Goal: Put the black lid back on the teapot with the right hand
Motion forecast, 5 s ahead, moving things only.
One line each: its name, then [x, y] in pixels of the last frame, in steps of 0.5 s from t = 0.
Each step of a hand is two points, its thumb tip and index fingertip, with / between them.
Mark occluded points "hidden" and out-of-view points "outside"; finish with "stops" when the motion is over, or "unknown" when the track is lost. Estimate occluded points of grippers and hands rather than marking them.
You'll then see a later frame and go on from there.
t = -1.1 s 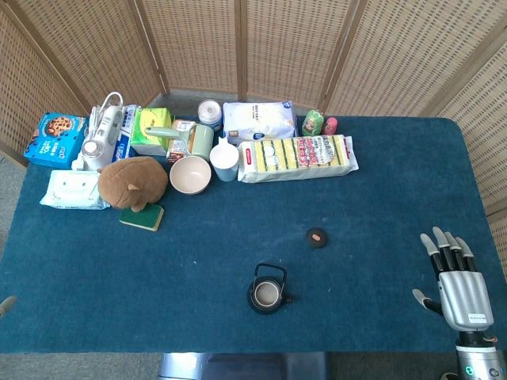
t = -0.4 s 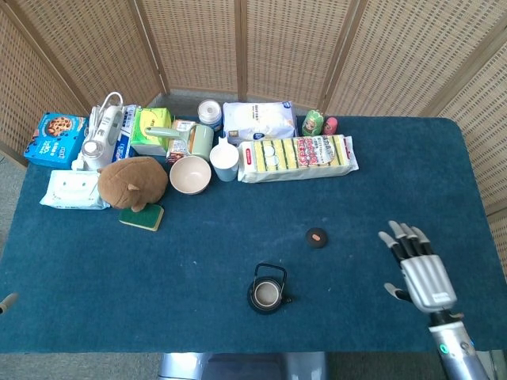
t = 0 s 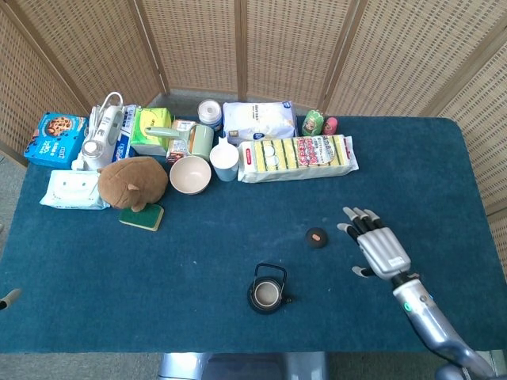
black teapot lid: [317, 237] [317, 237] [317, 237] [317, 237] [317, 237] [317, 237] [317, 237] [317, 237] [318, 244] [303, 272] [280, 291]
right robot hand: [354, 268]/[339, 226] [333, 254]/[314, 219] [325, 255]/[308, 223] [324, 253]/[309, 224] [323, 253]/[308, 224] [322, 251]/[309, 226] [321, 250]/[310, 227] [321, 250]/[309, 227] [325, 257]/[310, 233] [311, 284]/[291, 262] [290, 302]/[264, 280]
left robot hand: [20, 291]/[2, 226] [21, 285]/[3, 221] [21, 283]/[4, 219] [21, 282]/[4, 218] [20, 282]/[3, 218] [20, 282]/[2, 219] [21, 283]/[3, 219] [22, 283]/[5, 220] [26, 283]/[11, 220] stops

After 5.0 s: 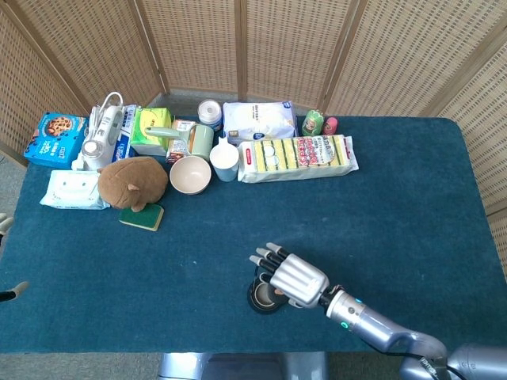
black teapot lid: [280, 291] [270, 294] stops
right robot hand: [290, 302]/[264, 280] [282, 306]/[254, 287] [280, 306]/[252, 287] [280, 305]/[252, 287] [279, 304]/[253, 286] [278, 303]/[253, 285] [278, 303]/[252, 284] [276, 301]/[249, 283] [277, 299]/[250, 280] [281, 294]/[249, 268] [310, 254]/[281, 220]

